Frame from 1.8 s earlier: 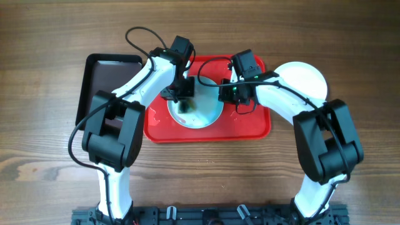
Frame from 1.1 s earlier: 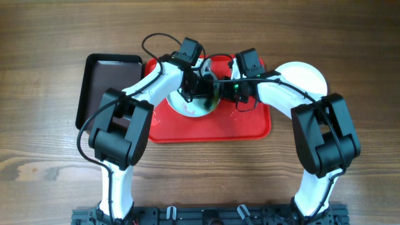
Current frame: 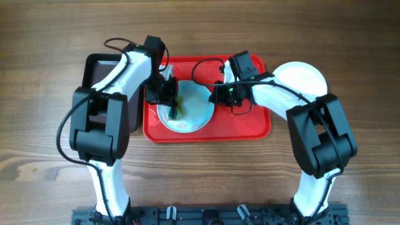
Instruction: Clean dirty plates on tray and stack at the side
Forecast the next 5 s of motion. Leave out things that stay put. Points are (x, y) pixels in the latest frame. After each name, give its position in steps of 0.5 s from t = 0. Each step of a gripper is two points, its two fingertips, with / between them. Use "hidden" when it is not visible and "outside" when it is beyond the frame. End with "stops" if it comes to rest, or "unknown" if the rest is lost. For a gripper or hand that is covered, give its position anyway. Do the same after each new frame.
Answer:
light blue plate: (186, 106) (188, 108) (186, 94) (187, 96) (190, 99) (195, 93) (195, 88) (194, 87) (193, 93) (193, 95) (196, 86)
green and yellow sponge: (176, 109) (191, 117) (181, 104) (178, 108) (182, 113) (200, 106) (211, 99) (194, 91) (183, 98) (206, 109) (211, 97)
robot's left gripper: (176, 105)/(176, 105) (192, 114)/(192, 114) (177, 100)/(177, 100) (161, 107)/(161, 107) (175, 113)/(175, 112) (199, 102)/(199, 102) (213, 94)/(213, 93) (187, 75)/(187, 74) (170, 95)/(170, 95) (207, 104)/(207, 104) (210, 89)/(210, 89)
robot's right gripper: (211, 100)/(211, 100) (212, 99)/(212, 99) (210, 99)/(210, 100) (211, 98)/(212, 98) (216, 96)/(216, 96) (220, 93)/(220, 93) stops

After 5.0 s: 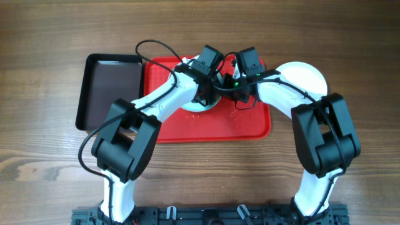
light blue plate: (196, 86) (194, 87) (194, 89) (193, 89) (193, 88) (207, 101) (227, 79) (238, 67) (240, 64) (237, 74) (254, 80)
green and yellow sponge: (211, 97) (195, 92) (187, 92) (187, 90) (170, 63) (169, 76) (175, 85) (177, 89) stops
robot's left gripper: (210, 89)/(210, 89) (188, 73)/(188, 73) (173, 84)/(173, 84) (197, 96)/(197, 96) (168, 62)/(168, 62) (164, 74)/(164, 74) (170, 80)/(170, 80) stops
robot's right gripper: (220, 93)/(220, 93) (219, 93)/(219, 94) (219, 94)/(219, 94) (219, 94)/(219, 94) (218, 95)/(218, 95) (235, 102)/(235, 102) (259, 84)/(259, 84) (263, 75)/(264, 75) (261, 74)/(262, 74) (250, 82)/(250, 82) (282, 79)/(282, 79)

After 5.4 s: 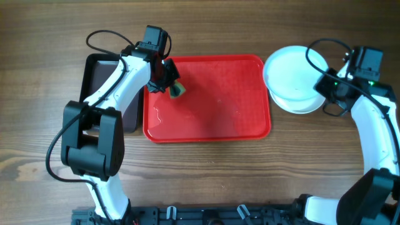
light blue plate: (296, 73) (298, 83) stops
green and yellow sponge: (176, 89) (175, 91) (151, 93) (126, 97) (121, 100) (122, 98) stops
robot's left gripper: (172, 82)/(172, 82) (172, 82)/(172, 82) (149, 80)/(149, 80) (114, 83)/(115, 83) (102, 97)/(131, 92) (88, 66)/(122, 58) stops
robot's right gripper: (323, 86)/(323, 86) (320, 96)/(323, 99) (304, 79)/(320, 89) (264, 83)/(284, 87) (255, 86)/(283, 89) (267, 69)/(299, 70) (296, 87)/(336, 82) (299, 78)/(343, 71) (279, 110)/(317, 98) (268, 120)/(302, 110) (267, 122)/(299, 112)

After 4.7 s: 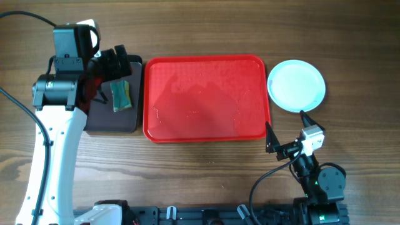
robot's left gripper: (89, 64)/(125, 56) (89, 64)/(125, 56) (88, 64)/(124, 56) (94, 102)/(129, 99) (100, 113)/(133, 113) (105, 119)/(137, 119) stops

